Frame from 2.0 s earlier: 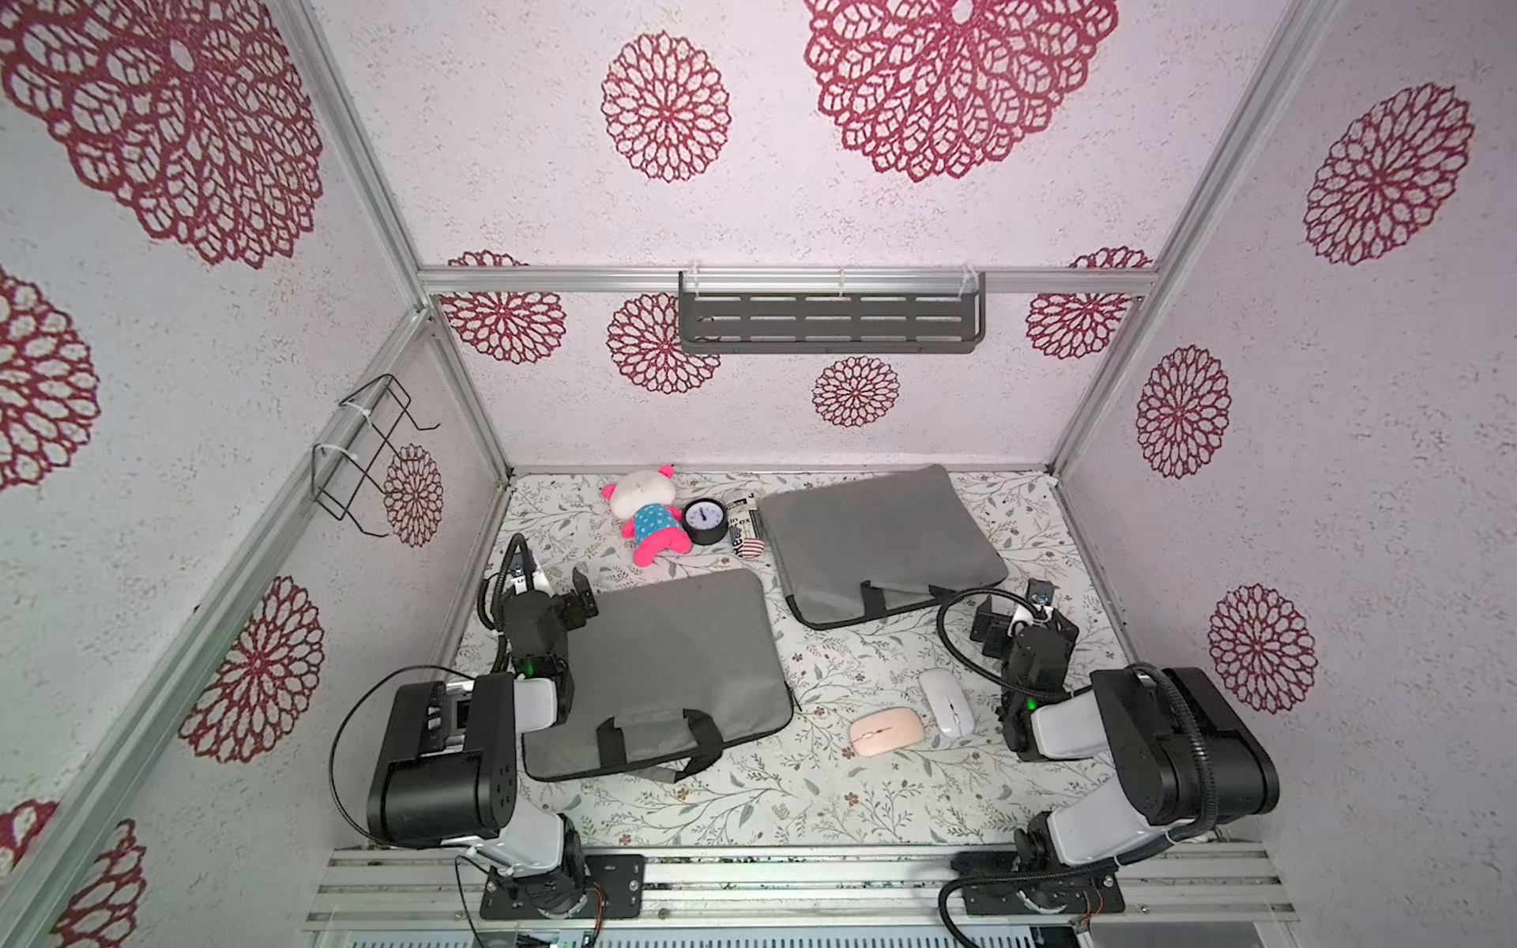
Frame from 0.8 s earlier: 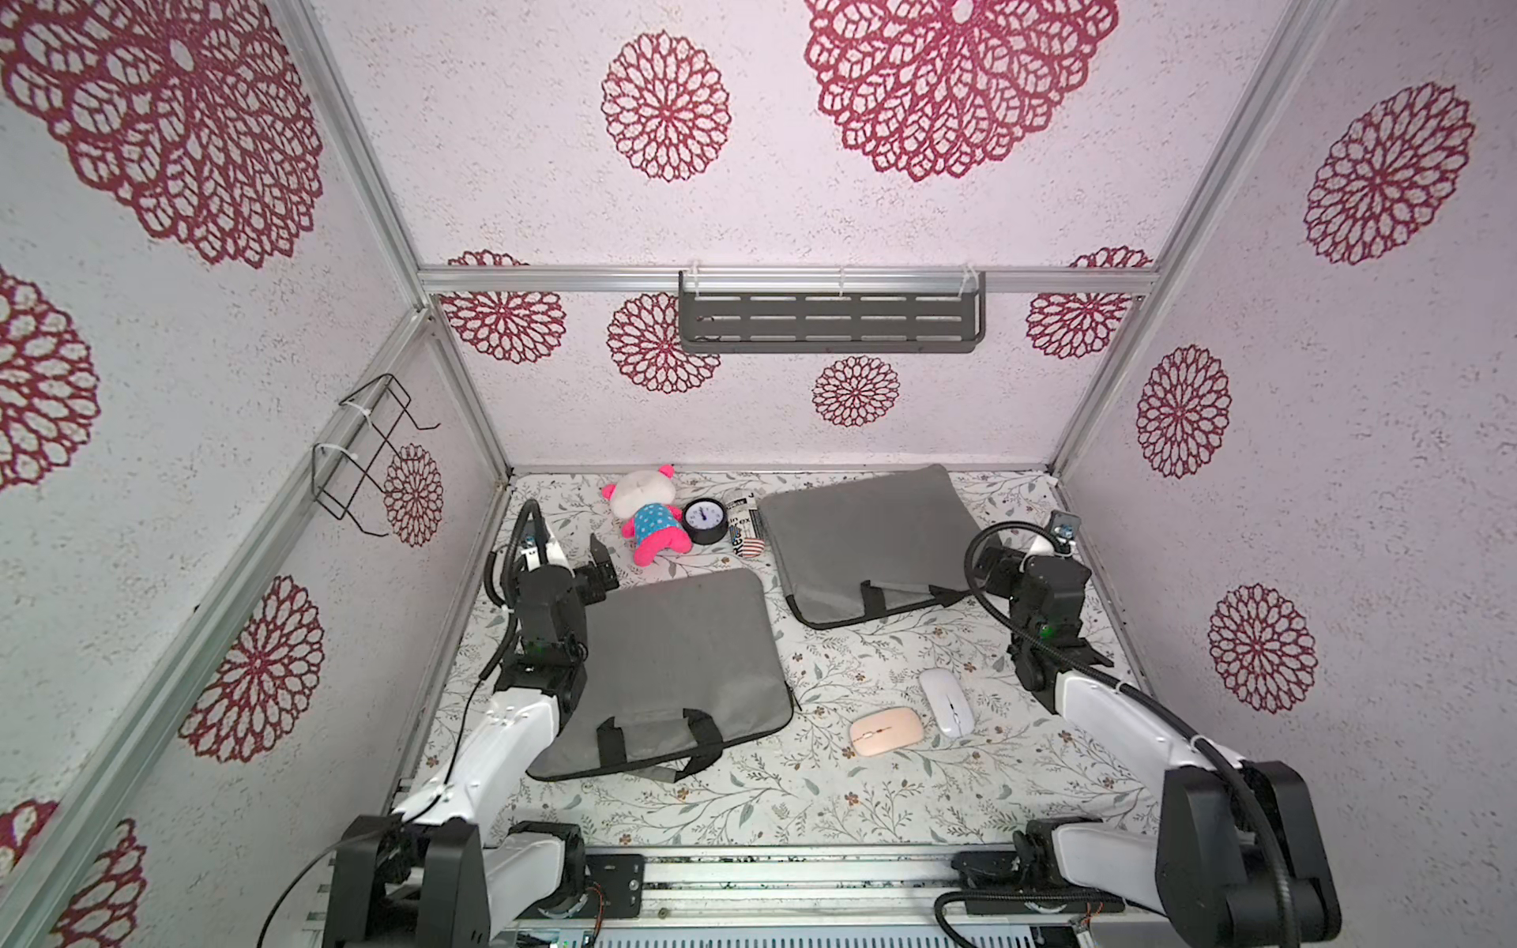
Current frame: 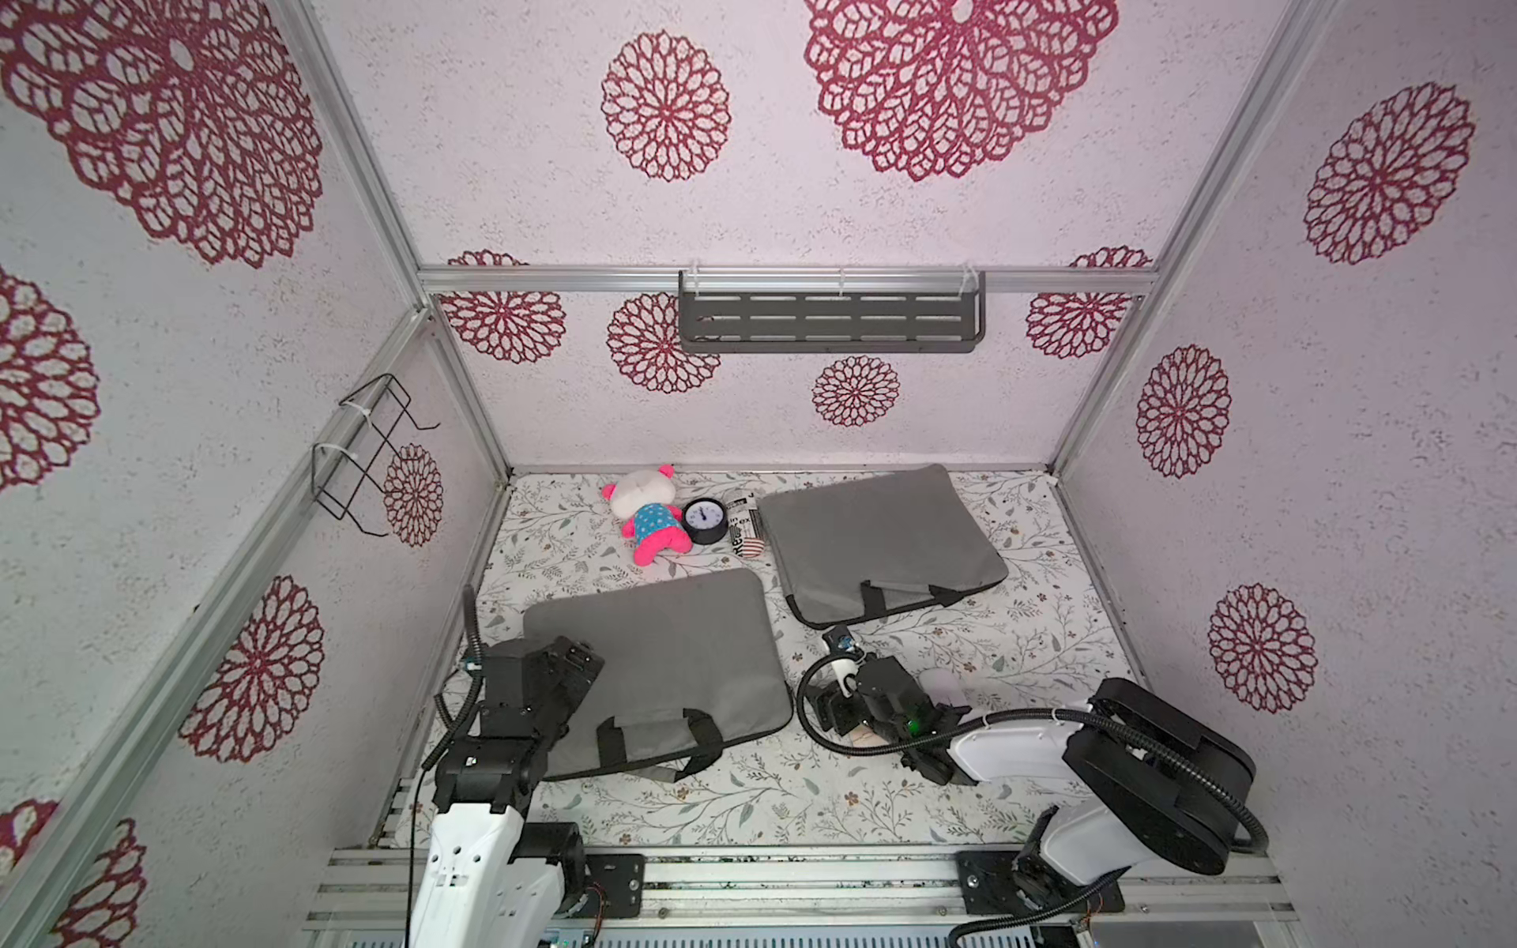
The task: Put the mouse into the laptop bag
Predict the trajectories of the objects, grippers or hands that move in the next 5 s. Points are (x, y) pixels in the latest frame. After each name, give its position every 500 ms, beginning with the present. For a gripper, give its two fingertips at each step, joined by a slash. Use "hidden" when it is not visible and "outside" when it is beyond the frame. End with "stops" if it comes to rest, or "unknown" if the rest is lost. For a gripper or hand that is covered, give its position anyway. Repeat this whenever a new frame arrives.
robot's left gripper: (558, 704)/(590, 648) (604, 717)/(644, 668) (581, 709)/(623, 661) (564, 712)/(605, 663) (573, 709)/(614, 659) (651, 712)/(690, 670) (714, 675)/(760, 641) (734, 648)/(779, 616) (736, 640)/(781, 608) (696, 648)/(745, 615) (540, 752)/(580, 694)
robot's right gripper: (803, 687)/(840, 662) (800, 714)/(827, 690) (793, 721)/(820, 694) (793, 709)/(809, 694) (798, 698)/(800, 696) (801, 704)/(802, 703) (801, 712)/(803, 710) (796, 728)/(797, 726) (796, 749)/(797, 747) (779, 740)/(780, 739) (808, 697)/(810, 696)

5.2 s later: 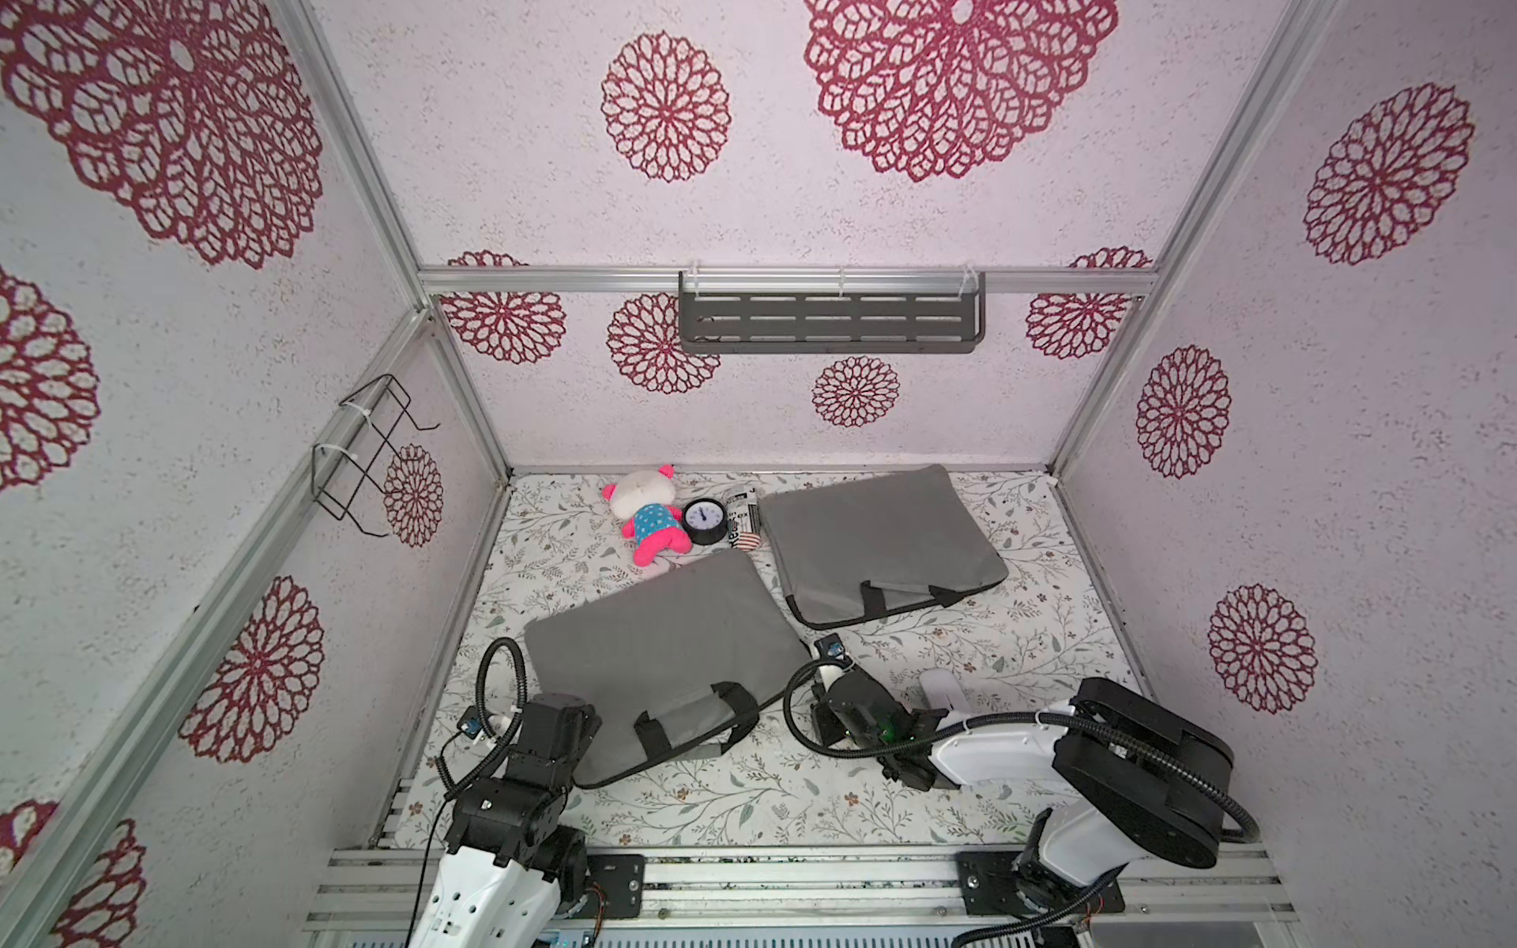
grey laptop bag: (671, 661) (676, 659) (681, 657) (684, 654) (694, 650) (710, 651) (716, 652) (717, 651) (705, 659) stops
robot's left gripper: (539, 771)/(576, 712) (570, 766)/(602, 718) (581, 741)/(599, 713) (583, 736)/(600, 711) (598, 734)/(629, 697) (622, 733)/(671, 690) (599, 735)/(642, 687) (630, 723)/(642, 710) (627, 719)/(631, 714) (621, 746)/(626, 740) (675, 747)/(724, 705)
robot's right gripper: (816, 688)/(818, 687) (821, 679)/(823, 679) (800, 703)/(801, 702) (720, 743)/(722, 741) (695, 759)/(696, 757) (757, 731)/(759, 730) (795, 709)/(797, 708) (782, 718)/(784, 717) (705, 772)/(707, 770) (699, 769)/(700, 767) (769, 730)/(771, 729)

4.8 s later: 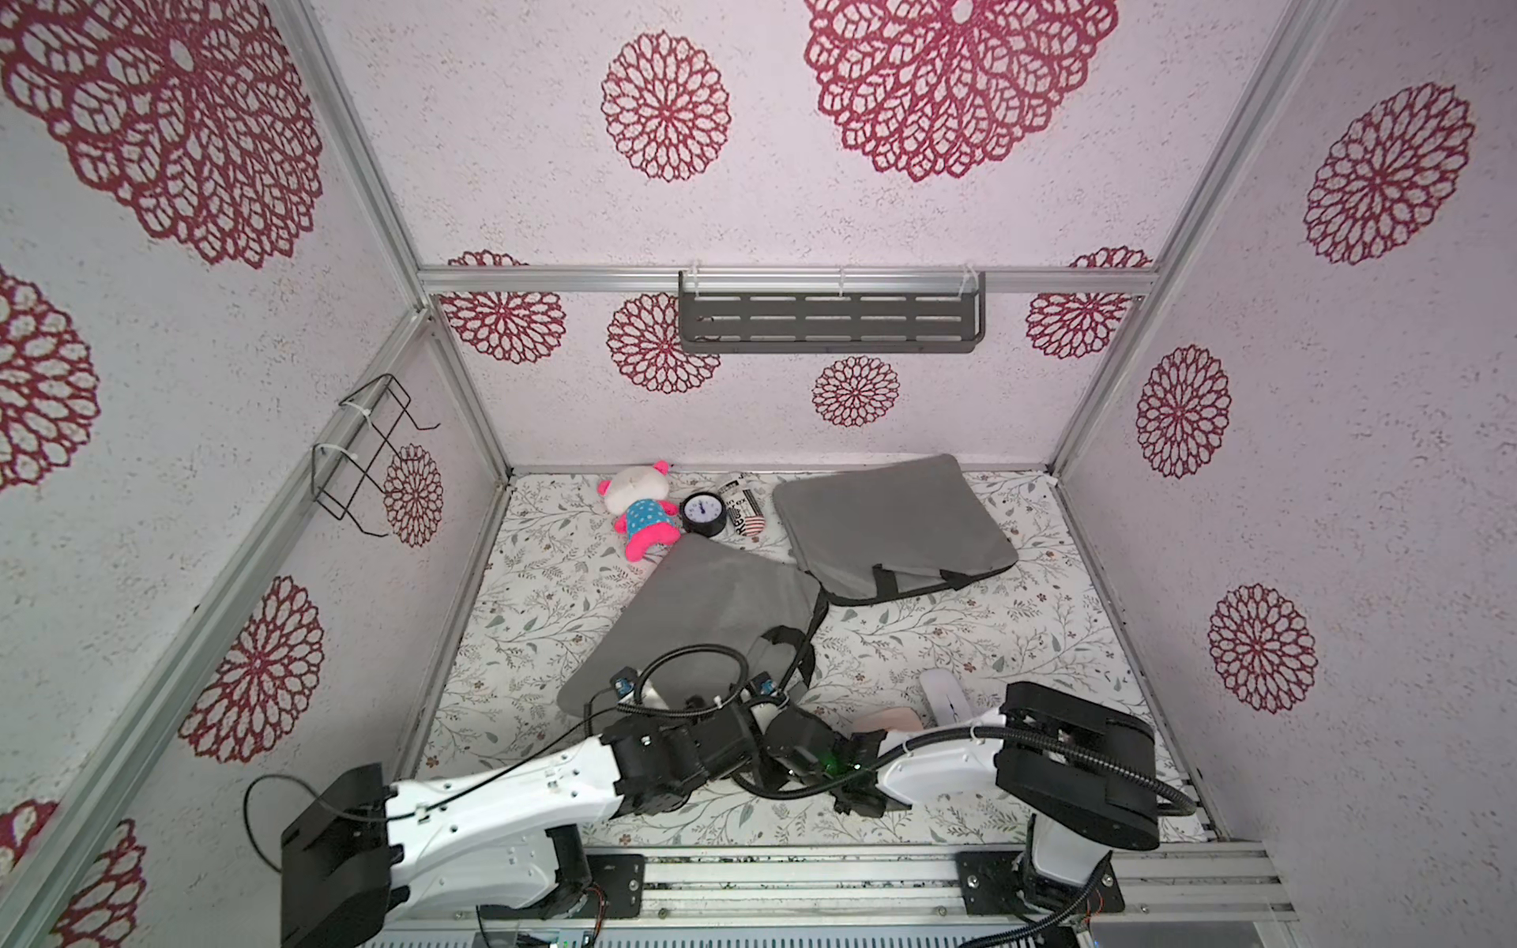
grey laptop bag: (702, 652) (706, 649) (704, 652) (708, 646) (710, 645) (730, 649) stops
robot's left gripper: (661, 745)/(700, 714) (661, 757)/(706, 711) (668, 750)/(683, 735) (675, 742)/(689, 727) (672, 748)/(710, 699) (644, 763)/(679, 712) (663, 743)/(673, 729) (643, 735)/(650, 725) (642, 739)/(647, 732) (646, 766)/(680, 716) (717, 753)/(729, 739)
robot's right gripper: (747, 740)/(749, 739) (776, 733)/(778, 732) (761, 760)/(763, 759) (732, 799)/(734, 797) (755, 788)/(757, 787) (810, 765)/(812, 764) (810, 775)/(812, 774) (766, 776)/(767, 775) (775, 795)/(777, 794) (777, 815)/(779, 814) (782, 812)/(784, 811)

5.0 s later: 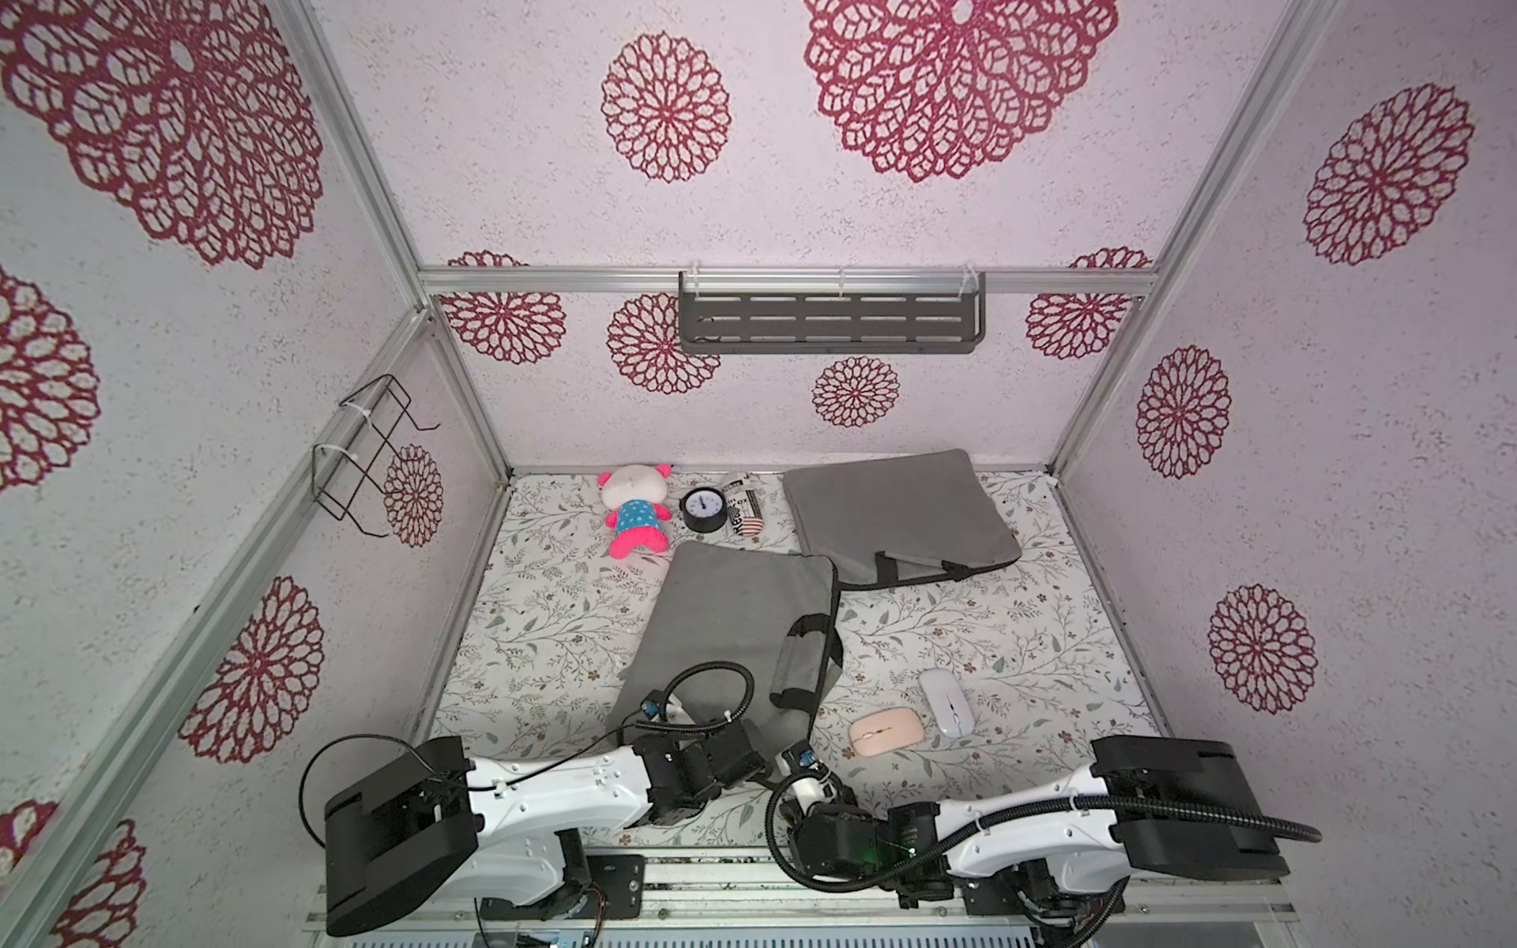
robot's left gripper: (717, 753)/(729, 739) (733, 741)/(745, 728) (729, 750)/(763, 714) (689, 734)/(728, 687) (669, 673)/(719, 640) (675, 645)/(729, 611) (683, 622)/(736, 590) (714, 628)/(768, 614) (770, 631)/(818, 630) (768, 640)/(790, 642) (773, 624)/(774, 624)
robot's right gripper: (782, 812)/(784, 811) (779, 801)/(781, 800) (749, 799)/(763, 790) (780, 798)/(836, 778) (847, 748)/(899, 758) (859, 716)/(914, 736) (835, 701)/(889, 710) (850, 692)/(885, 698) (866, 697)/(901, 704) (866, 693)/(901, 701) (867, 675)/(901, 684)

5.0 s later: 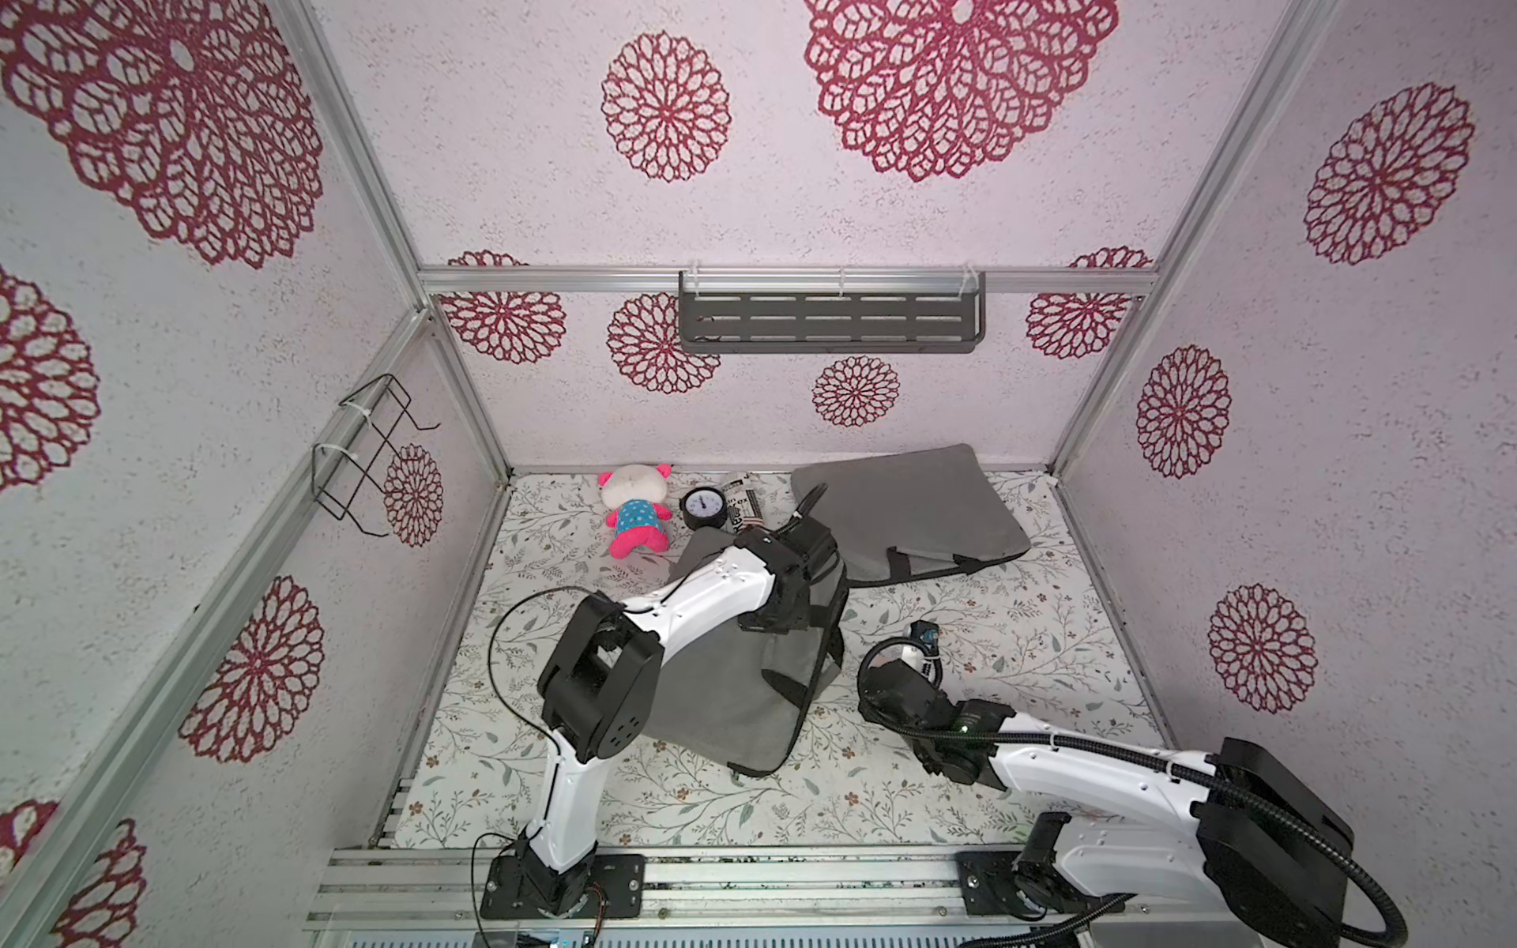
robot's left gripper: (773, 624)/(774, 624) (767, 556)/(769, 555) (766, 561)/(767, 561) (764, 560)/(765, 560) (696, 582)/(753, 557) (638, 749)/(675, 696) (662, 758)/(687, 702) (646, 757)/(670, 700) (631, 750)/(661, 696) (627, 759)/(658, 704) (638, 752)/(668, 699)
robot's right gripper: (867, 675)/(901, 684) (862, 633)/(891, 647) (800, 579)/(826, 593) (796, 582)/(834, 602) (842, 627)/(885, 646) (802, 659)/(844, 667) (787, 643)/(790, 644) (772, 648)/(813, 656) (695, 774)/(747, 753) (708, 767)/(741, 757) (717, 754)/(719, 753)

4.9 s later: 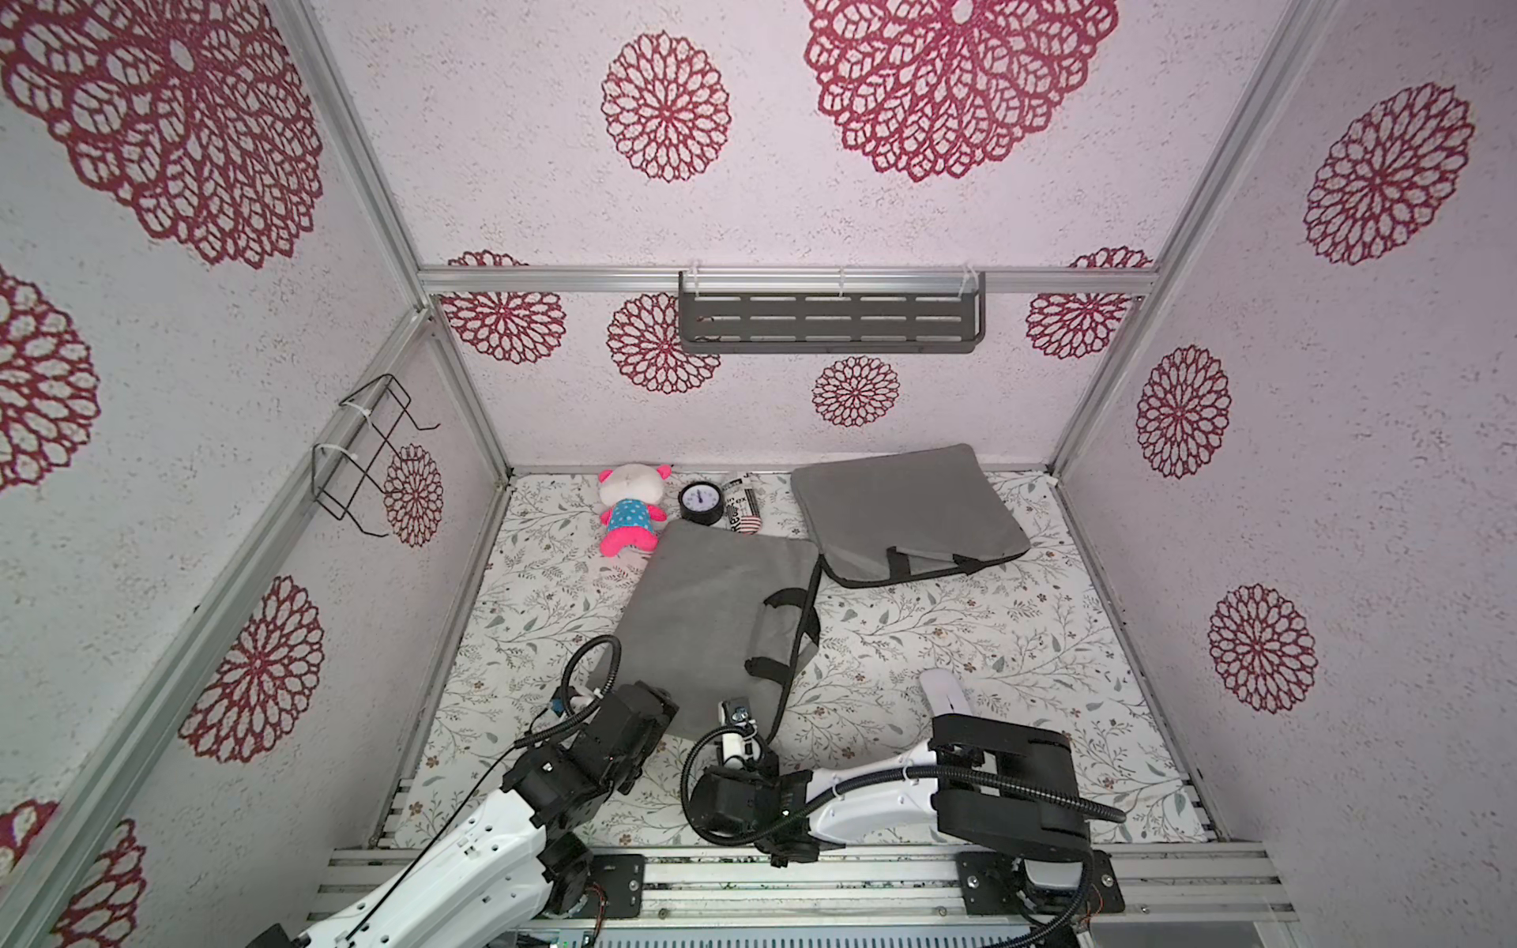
grey laptop bag: (713, 635) (711, 640) (696, 642) (678, 640) (671, 640) (671, 640) (662, 645) stops
robot's left gripper: (636, 753)/(667, 698) (641, 736)/(647, 725) (616, 729)/(617, 727) (615, 773)/(642, 711) (625, 787)/(643, 728) (630, 757)/(630, 754) (608, 757)/(608, 754) (601, 763)/(602, 760) (573, 751)/(574, 748) (561, 722)/(562, 718) (551, 702)/(579, 640)
robot's right gripper: (720, 751)/(723, 750) (698, 780)/(700, 779) (726, 777)/(728, 776) (674, 770)/(676, 769) (649, 766)/(651, 765) (668, 763)/(670, 761) (719, 720)/(721, 720) (763, 696)/(765, 696) (801, 687)/(802, 688) (805, 697)/(807, 697) (785, 727)/(787, 727)

